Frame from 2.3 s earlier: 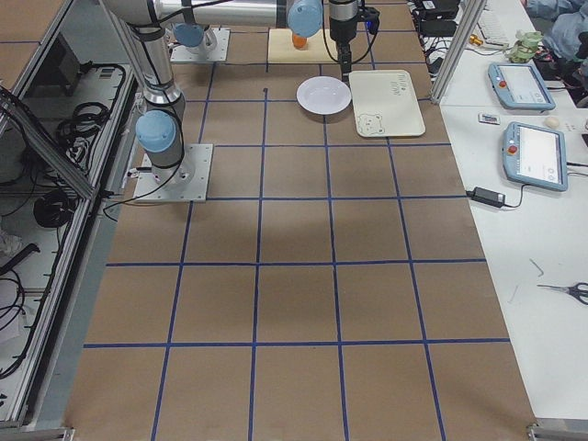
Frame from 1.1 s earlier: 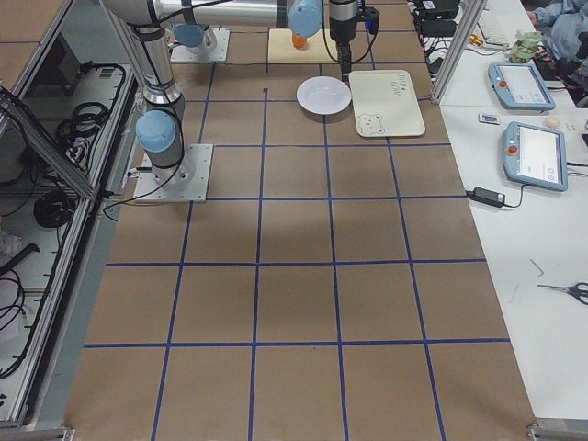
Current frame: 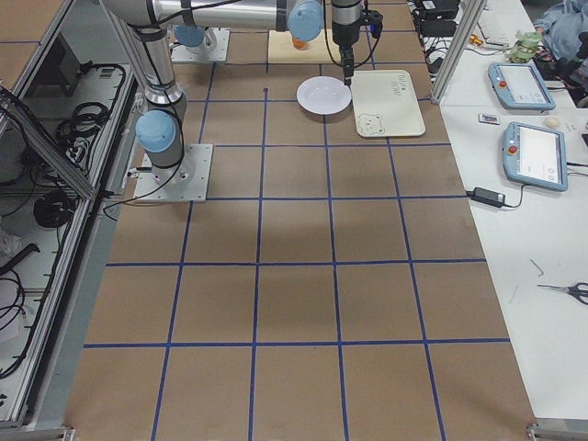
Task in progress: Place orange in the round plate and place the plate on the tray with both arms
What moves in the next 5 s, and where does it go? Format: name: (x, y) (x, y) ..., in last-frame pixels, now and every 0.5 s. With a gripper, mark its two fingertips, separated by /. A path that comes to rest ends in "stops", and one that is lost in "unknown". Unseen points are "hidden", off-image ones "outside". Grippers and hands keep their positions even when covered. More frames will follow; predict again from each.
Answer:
orange: (300, 40) (300, 40) (300, 40) (300, 40) hidden hidden hidden hidden hidden (329, 75) (322, 89)
left gripper: outside (292, 25)/(309, 25) (292, 30)/(309, 30) (291, 37)/(308, 37) (292, 38)/(307, 38) (292, 38)/(307, 38) (294, 36)/(308, 36) (299, 29)/(314, 29) (310, 43)/(325, 44) (322, 71)/(336, 73) (318, 80)/(332, 86)

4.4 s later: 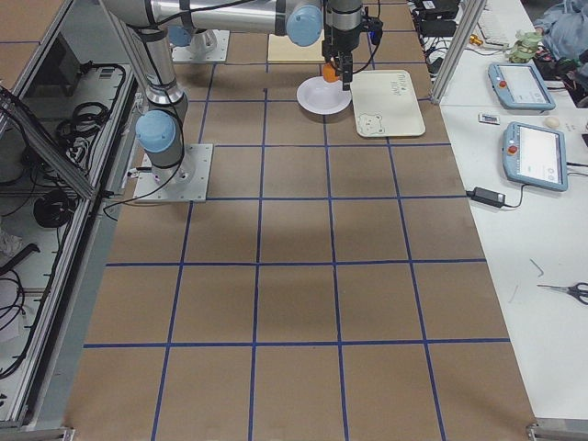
orange: (330, 73) (323, 87) (322, 90) (322, 91) hidden hidden hidden hidden hidden hidden hidden
left gripper: (322, 70)/(337, 71) (318, 79)/(332, 84) outside outside outside outside outside outside outside outside outside
right gripper: (346, 90)/(345, 83) (346, 92)/(345, 84) (341, 99)/(340, 92) (335, 107)/(334, 100) (330, 114)/(329, 107) (325, 120)/(325, 112) (324, 119)/(324, 111) (324, 117)/(324, 110) (323, 115)/(323, 110) stops

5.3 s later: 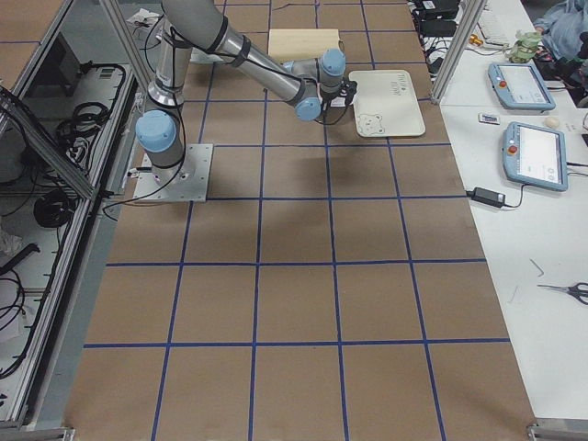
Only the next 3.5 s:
white round plate: (326, 90) (336, 85) (356, 88) (382, 96) (388, 96) stops
right gripper: (325, 109)/(325, 106) (336, 104)/(336, 101) (356, 107)/(356, 103) (380, 114)/(380, 110) (386, 116)/(385, 108) (397, 112)/(395, 104) (367, 73)/(366, 65) (338, 82)/(337, 74)

